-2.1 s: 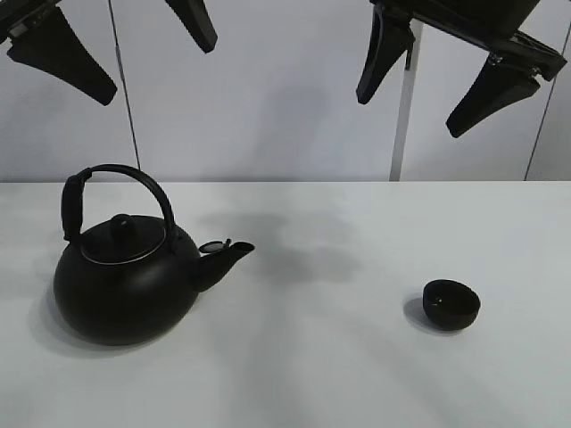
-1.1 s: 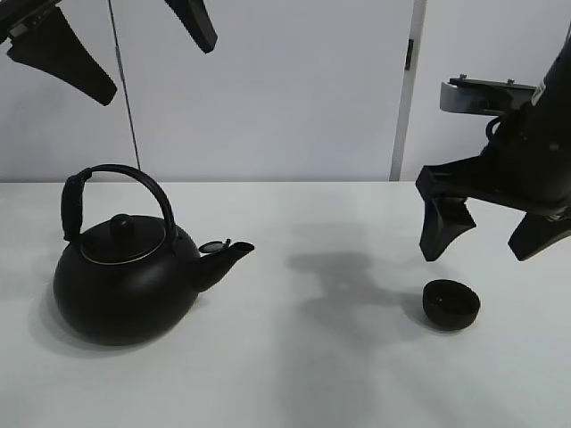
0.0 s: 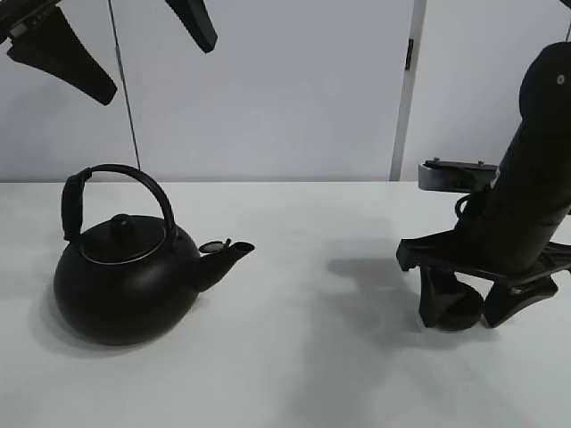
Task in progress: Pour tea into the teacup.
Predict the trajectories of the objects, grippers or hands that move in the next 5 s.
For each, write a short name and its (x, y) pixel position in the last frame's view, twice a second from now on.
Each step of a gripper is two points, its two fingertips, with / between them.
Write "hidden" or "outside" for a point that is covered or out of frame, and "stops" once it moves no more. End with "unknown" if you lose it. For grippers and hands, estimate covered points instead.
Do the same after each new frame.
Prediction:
small black teacup: (455, 305) (451, 276) (371, 246) (323, 272) (310, 289) (312, 294) (314, 299) stops
left gripper: (110, 100)/(211, 49) (110, 100)/(211, 49) (110, 100)/(211, 49) (110, 100)/(211, 49) (110, 100)/(211, 49) (110, 99)/(211, 49) (111, 99)/(211, 48) (111, 99)/(211, 48) (111, 99)/(211, 48) (111, 99)/(211, 48) (100, 90)/(199, 49)
right gripper: (428, 325)/(491, 325) (423, 297)/(478, 298) (345, 270)/(398, 265) (299, 299)/(350, 287) (295, 295)/(355, 282) (310, 266)/(385, 257) (325, 237)/(415, 231) (363, 154)/(459, 173) (375, 128)/(473, 154) (376, 128)/(474, 153) (364, 100)/(455, 128)

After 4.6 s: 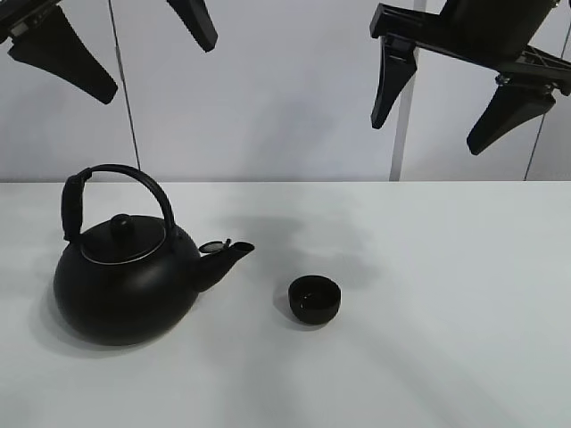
black teapot: (134, 267) (134, 267) (134, 267) (134, 267) (134, 267) (134, 267) (130, 266) (127, 265) (123, 264) (150, 253) (180, 241)
left gripper: (111, 99)/(211, 48) (97, 88)/(196, 49) (41, 159)/(136, 152) (79, 217)/(110, 189) (80, 222)/(101, 202) (89, 214)/(100, 202) (91, 210)/(102, 211) (93, 207)/(105, 220) (95, 203)/(107, 228) (126, 191)/(136, 220) (159, 179)/(167, 210)
right gripper: (376, 128)/(474, 153) (361, 93)/(451, 122) (351, 61)/(434, 93) (349, 51)/(431, 84) stops

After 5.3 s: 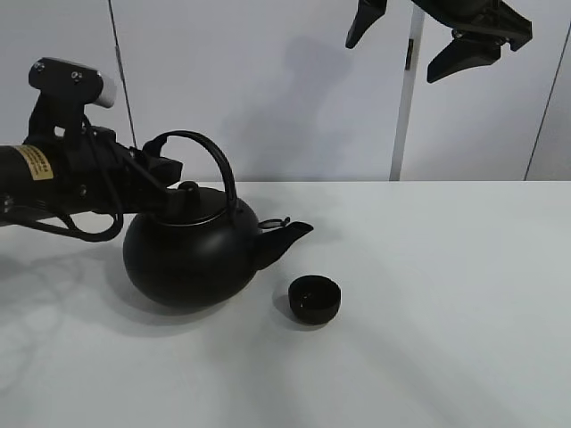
black teapot: (199, 233) (194, 237) (196, 226) (196, 227) (196, 228) (201, 228) (206, 225) stops
left gripper: (180, 171)/(186, 203) (181, 173)/(186, 207) (185, 164)/(190, 197) (189, 164)/(191, 199) (194, 163)/(193, 201) (202, 162)/(201, 201) (210, 159)/(208, 199) (216, 156)/(212, 196) (220, 156)/(216, 197) stops

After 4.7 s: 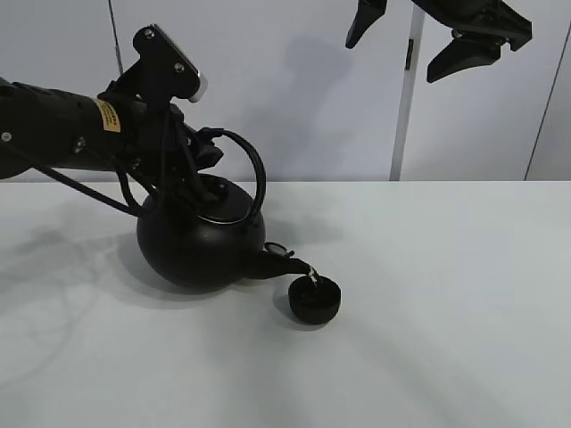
black teapot: (209, 224) (207, 223) (202, 193) (184, 198) (161, 235) (163, 247) (167, 259) (169, 263) (172, 271) stops
left gripper: (220, 158)/(215, 200) (219, 157)/(214, 199) (192, 134)/(201, 168) (157, 141)/(177, 169) (128, 176)/(152, 201) (128, 188)/(154, 209) (133, 197)/(160, 219) (137, 200)/(164, 224) (156, 200)/(157, 226) (133, 221)/(148, 235) (98, 219)/(129, 202)

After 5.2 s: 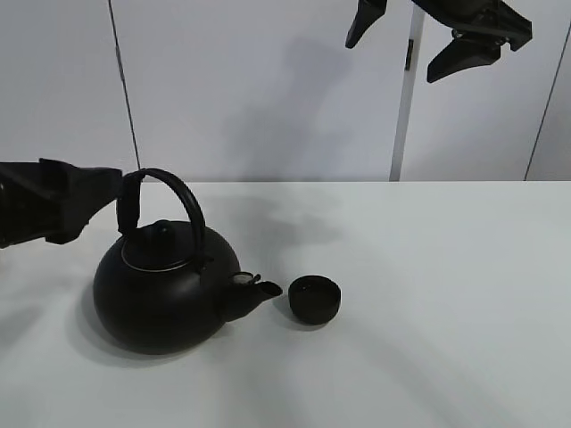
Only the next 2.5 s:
left gripper: (89, 212)/(121, 183) (21, 85)/(97, 51) (73, 73)/(173, 32) (105, 96)/(210, 48) (115, 111)/(222, 57) (121, 121)/(230, 63)
right gripper: (349, 48)/(430, 81) (349, 48)/(430, 81) (349, 48)/(430, 81) (345, 62)/(429, 99) (340, 80)/(427, 122) (337, 91)/(426, 136)

